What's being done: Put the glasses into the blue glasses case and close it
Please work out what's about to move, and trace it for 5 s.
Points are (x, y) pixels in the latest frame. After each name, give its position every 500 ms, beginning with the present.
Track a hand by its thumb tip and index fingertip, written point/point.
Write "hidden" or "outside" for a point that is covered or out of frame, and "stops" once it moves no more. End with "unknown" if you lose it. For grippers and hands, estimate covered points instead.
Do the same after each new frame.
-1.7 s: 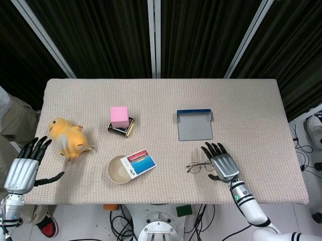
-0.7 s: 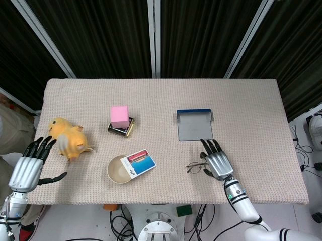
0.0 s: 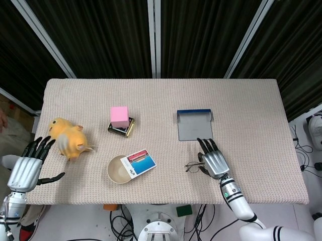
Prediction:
thin-framed glasses: (199, 167) (199, 166) (198, 155) (200, 128) (194, 120) (192, 120) (192, 121) (192, 121) (192, 120) stops
right robot hand: (199, 166)/(200, 160) (199, 165)/(200, 161) (199, 155)/(200, 151) (199, 128)/(200, 124) (193, 120)/(193, 116) (193, 120)/(192, 110) (196, 123)/(192, 109) (197, 130)/(194, 117) (194, 131)/(192, 117) (192, 131)/(190, 114) (201, 145)/(196, 126)

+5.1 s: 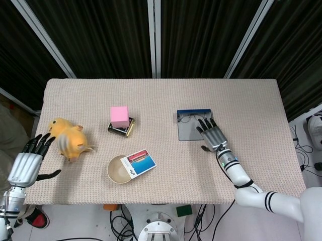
thin-framed glasses: (192, 118) (192, 118) (190, 118) (189, 118) (189, 116) (189, 116) (191, 120) (200, 131) (206, 133) (204, 125) hidden
blue glasses case: (195, 125) (195, 125) (193, 125) (191, 124) (191, 121) (190, 119) (193, 123) (201, 132) (207, 132) (205, 124) (205, 122)
right robot hand: (202, 147)/(197, 128) (199, 141)/(195, 128) (197, 140)/(193, 129) (195, 138)/(193, 129) (195, 134)/(194, 126) (193, 130)/(191, 120) (196, 135)/(194, 126) (207, 142)/(206, 133) (211, 140)/(211, 132) (207, 131)/(208, 125) (209, 128)/(208, 117)

